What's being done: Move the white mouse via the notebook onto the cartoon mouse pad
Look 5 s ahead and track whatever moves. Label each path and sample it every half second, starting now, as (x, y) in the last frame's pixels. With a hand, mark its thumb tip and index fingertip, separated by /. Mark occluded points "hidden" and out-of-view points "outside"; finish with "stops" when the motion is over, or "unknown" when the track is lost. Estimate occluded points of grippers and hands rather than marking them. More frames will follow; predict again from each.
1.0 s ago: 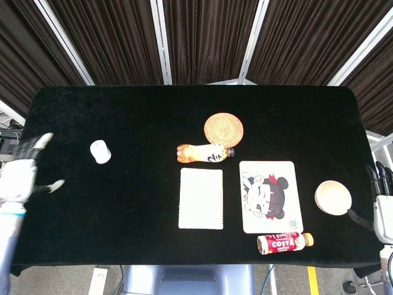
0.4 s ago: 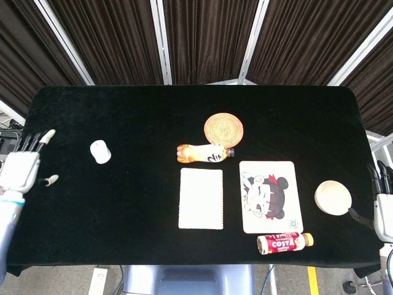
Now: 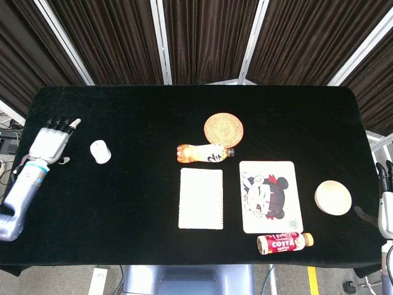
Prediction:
white computer mouse: (100, 152) (100, 152) (103, 155) (132, 165) (180, 198) (198, 206) stops
left robot hand: (68, 159)/(80, 120) (91, 163)/(107, 132) (97, 164)/(111, 141) (124, 172)/(141, 151) (171, 198)/(194, 188) (190, 205)/(217, 200) (190, 195)/(221, 182) (146, 155)/(166, 120) (37, 181)/(15, 133) (22, 184)/(0, 140) (26, 185)/(4, 138)
right robot hand: (355, 207)/(377, 163) (357, 206)/(379, 162) (359, 205)/(384, 162) (361, 205)/(387, 162) (368, 205)/(392, 164) (376, 206)/(392, 166) (375, 207)/(392, 167) (362, 207)/(387, 163) (290, 205)/(278, 163) (208, 212)/(197, 198) (204, 214)/(188, 205)

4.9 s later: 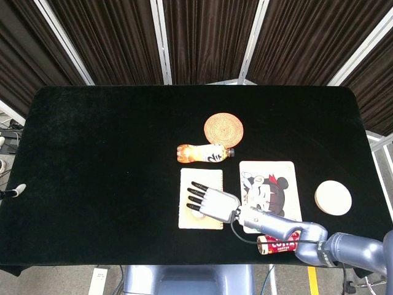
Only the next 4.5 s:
white computer mouse: (200, 205) (200, 205) (201, 206) (201, 208) (202, 208) (227, 195) (252, 193) (263, 199) (267, 198) (268, 197)
left robot hand: (25, 186)/(3, 138) (27, 184)/(6, 138) (26, 184)/(5, 137) (26, 183)/(5, 136) (26, 183)/(5, 136) (27, 184)/(7, 137) (31, 185)/(12, 138) (34, 186)/(16, 139) stops
right robot hand: (203, 214)/(187, 205) (205, 213)/(192, 205) (206, 213)/(191, 205) (206, 214)/(189, 206) (206, 215)/(189, 205) (231, 202)/(214, 192) (257, 200)/(239, 188) (268, 204)/(249, 191) (277, 199)/(258, 184) (286, 195)/(268, 181)

